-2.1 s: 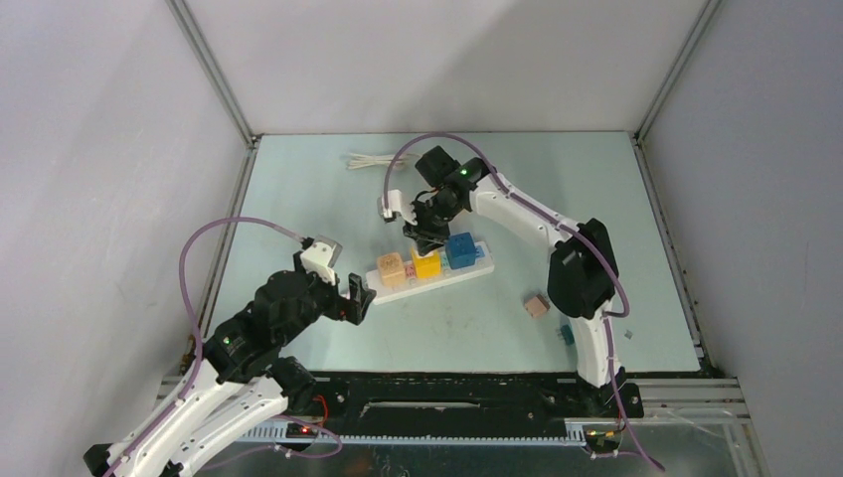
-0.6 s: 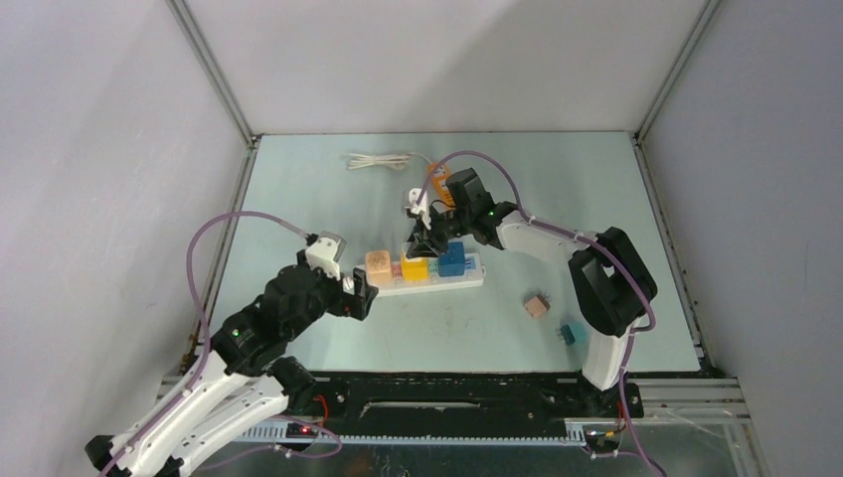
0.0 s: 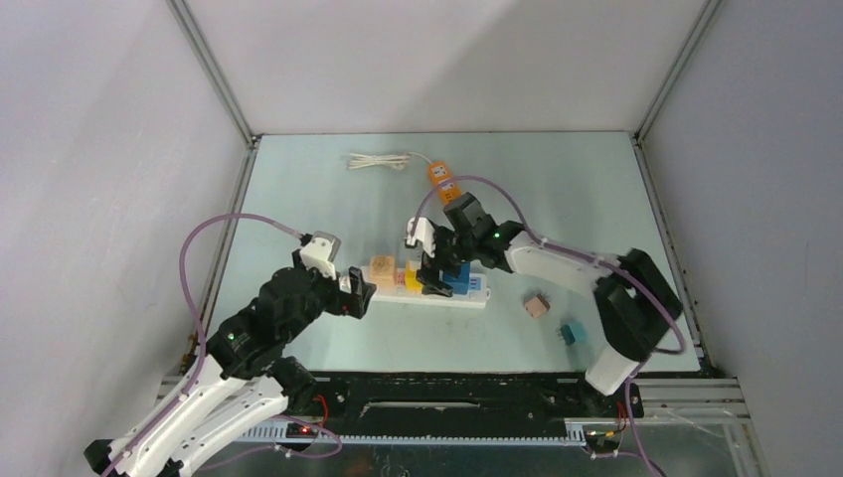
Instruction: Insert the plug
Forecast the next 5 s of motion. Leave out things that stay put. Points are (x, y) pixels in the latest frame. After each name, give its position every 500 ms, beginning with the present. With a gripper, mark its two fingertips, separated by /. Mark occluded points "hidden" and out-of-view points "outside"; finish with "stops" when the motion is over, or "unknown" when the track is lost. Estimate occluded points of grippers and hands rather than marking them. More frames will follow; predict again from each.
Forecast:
orange power strip: (447, 187) (447, 187) (447, 187) (447, 187) (447, 187) (447, 188) (458, 199) (481, 219) (507, 247) (505, 257) (506, 259)
robot's left gripper: (338, 273)/(374, 285) (337, 272)/(373, 283) (333, 270)/(369, 275) (328, 269)/(361, 267) stops
robot's right gripper: (423, 289)/(427, 254) (468, 219)/(501, 192) (497, 217)/(535, 211) (488, 198)/(524, 193) (464, 197)/(495, 189) (439, 204)/(467, 195) (452, 205)/(467, 200) (489, 237)/(507, 233) (504, 267)/(523, 264) (500, 278)/(528, 274) (515, 277)/(545, 278)

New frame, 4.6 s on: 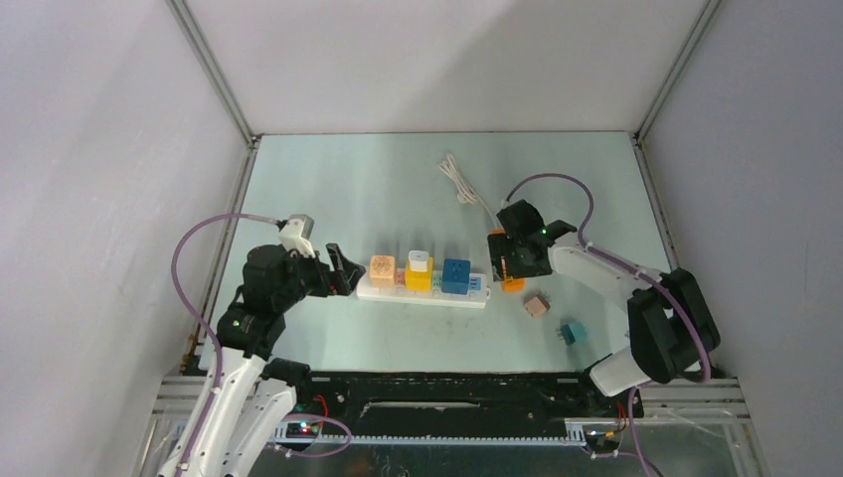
pink plug: (536, 306) (536, 306) (536, 306) (535, 305) (529, 303) (527, 302) (536, 304) (542, 299) (537, 275) (524, 261) (518, 255)
robot's left gripper: (331, 266)/(362, 268) (332, 267)/(363, 268) (332, 266)/(364, 268) (332, 266)/(363, 268) (332, 265)/(363, 268) (332, 265)/(363, 268) (332, 265)/(363, 268) (333, 266)/(364, 268) (346, 261)/(374, 261) (438, 250)/(461, 259) (499, 248)/(518, 262)
robot's right gripper: (500, 277)/(530, 273) (524, 274)/(552, 279) (543, 290)/(565, 302) (531, 296)/(549, 306) (524, 292)/(540, 300) (518, 295)/(546, 300) (532, 299)/(553, 305) (534, 298)/(550, 303) (533, 265)/(548, 272) (519, 248)/(527, 259) (514, 247)/(517, 261)

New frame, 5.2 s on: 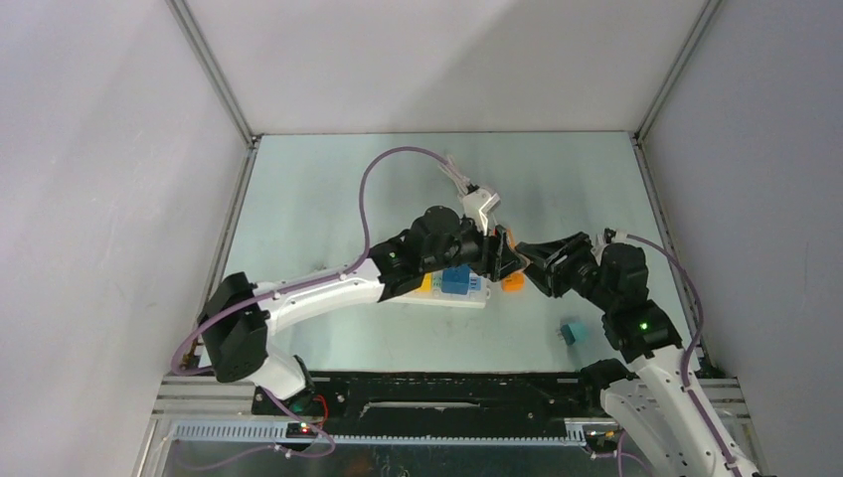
white power strip: (423, 287) (423, 287) (423, 287) (423, 287) (423, 287) (421, 287) (397, 290) stops
peach cube adapter: hidden hidden hidden (382, 270) (382, 270) (380, 270) (359, 270) stops
yellow cube adapter: (419, 274) (419, 274) (419, 274) (419, 274) (419, 274) (416, 274) (392, 277) stops
blue cube adapter: (456, 275) (456, 275) (456, 275) (456, 275) (456, 275) (453, 276) (428, 281) stops
small white plug: hidden hidden hidden (418, 260) (418, 260) (418, 260) hidden (389, 261) stops
orange power strip: (506, 258) (506, 258) (506, 258) (506, 258) (504, 259) (495, 263) (471, 274) (469, 286) (470, 301) stops
pink plug: (518, 253) (521, 249) (505, 241) (441, 233) (414, 243) (415, 251) (421, 244) (428, 244) (438, 247) (455, 254) (474, 263)
robot's left gripper: (508, 249)/(525, 261) (527, 252)/(530, 255) (501, 240)/(507, 243) (432, 234)/(439, 236) (407, 246)/(414, 248) (410, 254)/(417, 256) (415, 245)/(422, 247) (425, 248)/(431, 250) (432, 247)/(439, 250) (455, 248)/(462, 250) (476, 263)/(483, 264)
robot's right gripper: (517, 248)/(519, 262) (524, 245)/(524, 260) (528, 240)/(539, 270) (512, 263)/(541, 278) (495, 275)/(525, 278) (491, 285)/(509, 285) (463, 294)/(481, 293) (468, 316)/(487, 316) (452, 329)/(478, 329) (487, 288)/(514, 294) (512, 287)/(541, 297)

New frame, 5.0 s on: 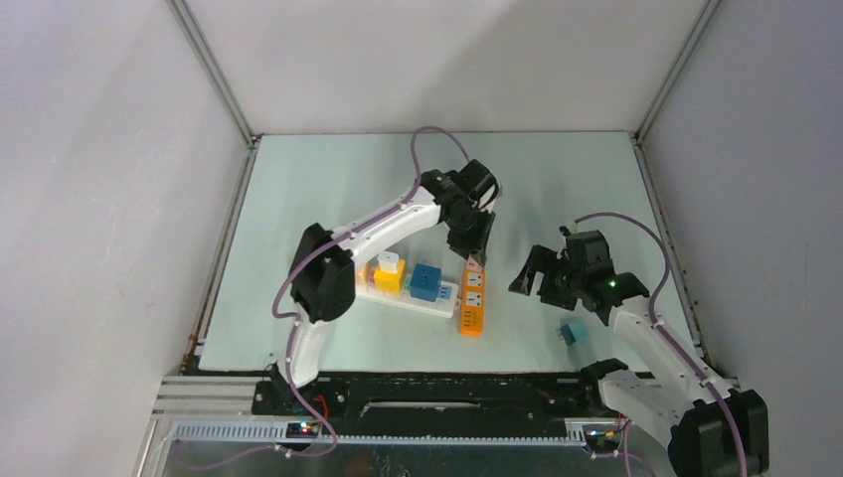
robot's left gripper: (476, 261)/(482, 263) (474, 279)/(481, 281) (474, 278)/(481, 279) (471, 272)/(478, 273) (478, 276)/(485, 277) (474, 277)/(481, 278) (472, 275)/(479, 276) (470, 269)/(477, 270) (471, 266)/(478, 267) (475, 260)/(482, 259) (477, 261)/(484, 261)

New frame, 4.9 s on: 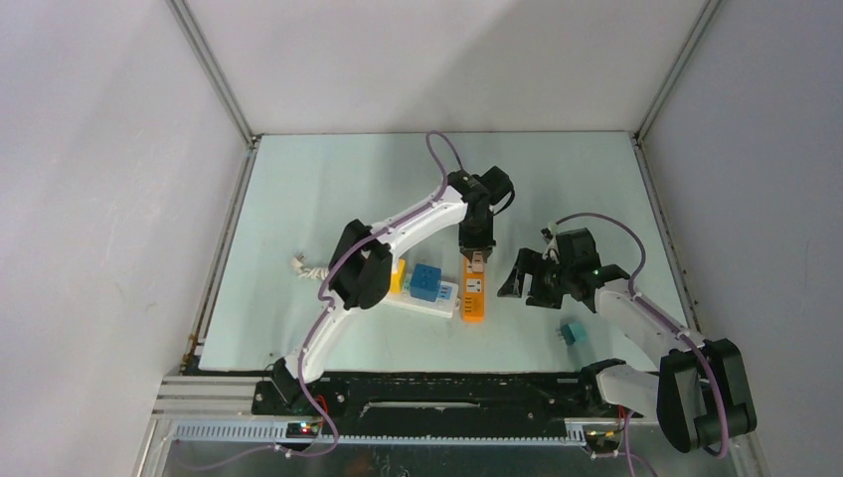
teal plug: (572, 333) (572, 333) (572, 333) (572, 333) (572, 333) (572, 333) (572, 333) (570, 331) (565, 327) (557, 312) (540, 296)
robot's left gripper: (476, 261)/(484, 261) (477, 262)/(485, 262) (472, 256)/(502, 259) (467, 221)/(504, 225) (395, 231)/(431, 237) (379, 248)/(411, 254) (389, 257)/(423, 264) (385, 253)/(419, 260) (382, 253)/(417, 260) (388, 246)/(422, 253) (449, 257)/(476, 264)
robot's right gripper: (500, 292)/(525, 301) (502, 290)/(527, 299) (504, 287)/(529, 296) (512, 288)/(538, 298) (528, 291)/(557, 304) (542, 290)/(571, 311) (567, 295)/(592, 326) (571, 312)/(595, 344) (562, 318)/(574, 331) (556, 298)/(567, 312) (540, 280)/(548, 294)

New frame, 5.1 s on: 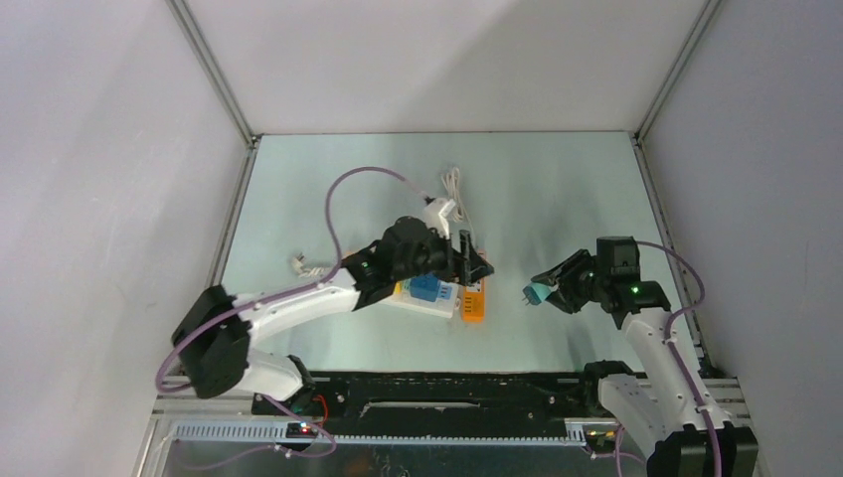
teal plug: (536, 293) (536, 283) (537, 281) (505, 256) (477, 262) (466, 286) (466, 311) (463, 309) (488, 284) (513, 266) (518, 271)
robot's left gripper: (469, 261)/(492, 269) (514, 286)/(532, 293) (531, 285)/(537, 287) (503, 265)/(509, 268) (467, 263)/(473, 269) (462, 297)/(464, 306) (462, 316)/(463, 325) (461, 315)/(462, 324) (444, 283)/(460, 314) (464, 306)/(480, 317) (473, 304)/(487, 308)
robot's right gripper: (535, 279)/(543, 293) (530, 272)/(537, 286) (531, 269)/(538, 283) (520, 255)/(540, 279) (501, 271)/(519, 258) (487, 331)/(481, 290) (471, 326)/(467, 295) (463, 316)/(462, 311) (483, 278)/(488, 272) (522, 268)/(530, 267) (522, 273)/(530, 272)

